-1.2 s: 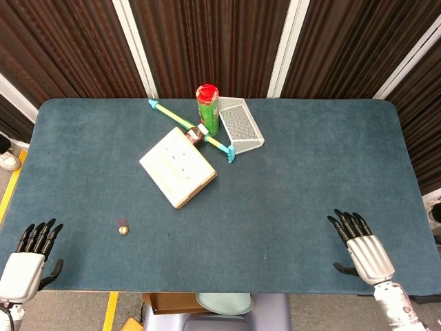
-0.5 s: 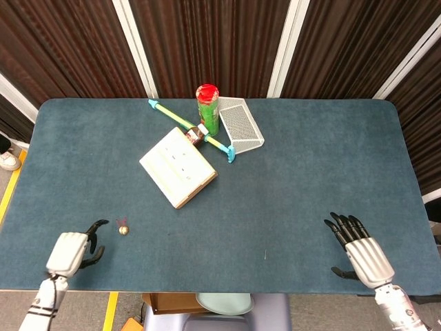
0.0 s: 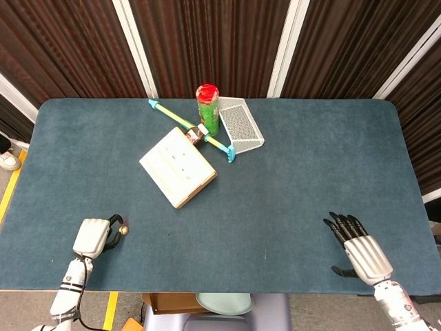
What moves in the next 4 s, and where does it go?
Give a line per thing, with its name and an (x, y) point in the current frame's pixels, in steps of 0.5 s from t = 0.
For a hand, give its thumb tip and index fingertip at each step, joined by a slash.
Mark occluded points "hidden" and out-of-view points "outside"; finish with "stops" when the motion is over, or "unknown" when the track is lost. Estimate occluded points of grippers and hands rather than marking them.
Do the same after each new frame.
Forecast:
small brass bell with red cord: (123, 228) (123, 228) (123, 228) (124, 229) (124, 228) (122, 225) (118, 221) (119, 223) (121, 227)
left robot hand: (120, 232)/(123, 223) (121, 230)/(122, 223) (123, 231)/(124, 225) (122, 231)/(122, 226) (121, 230)/(121, 226) (118, 226)/(118, 223) (114, 223)/(115, 219) (115, 225)/(116, 221) (113, 231)/(116, 213)

